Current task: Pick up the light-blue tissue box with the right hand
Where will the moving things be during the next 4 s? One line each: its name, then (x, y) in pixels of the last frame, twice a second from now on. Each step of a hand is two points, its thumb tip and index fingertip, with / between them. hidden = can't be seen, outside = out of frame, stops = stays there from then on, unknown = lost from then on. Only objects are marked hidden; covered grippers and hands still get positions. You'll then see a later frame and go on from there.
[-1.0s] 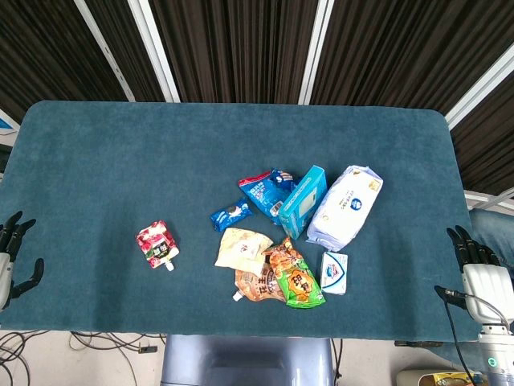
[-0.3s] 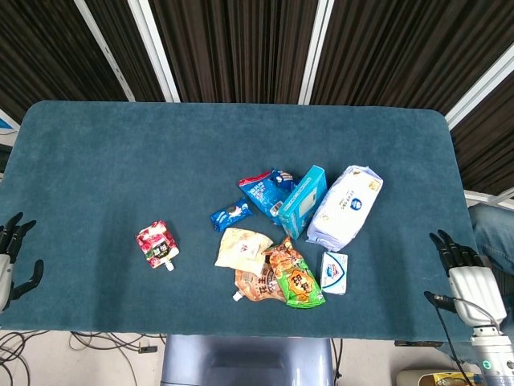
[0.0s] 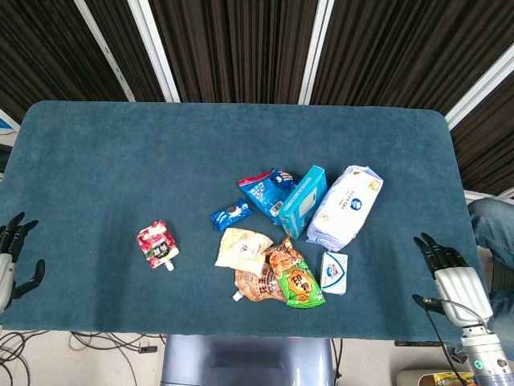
light-blue tissue box: (303, 202) (303, 202) (303, 202) (303, 202) (303, 202) (303, 202) (300, 199) (296, 195) (279, 191)
right robot hand: (413, 296)/(414, 237) (399, 293)/(394, 235) (382, 268)/(370, 211) (341, 240)/(321, 187) (296, 220)/(278, 174) (290, 231)/(281, 194) (284, 227)/(283, 196) (287, 219)/(283, 188) (300, 205)/(288, 178)

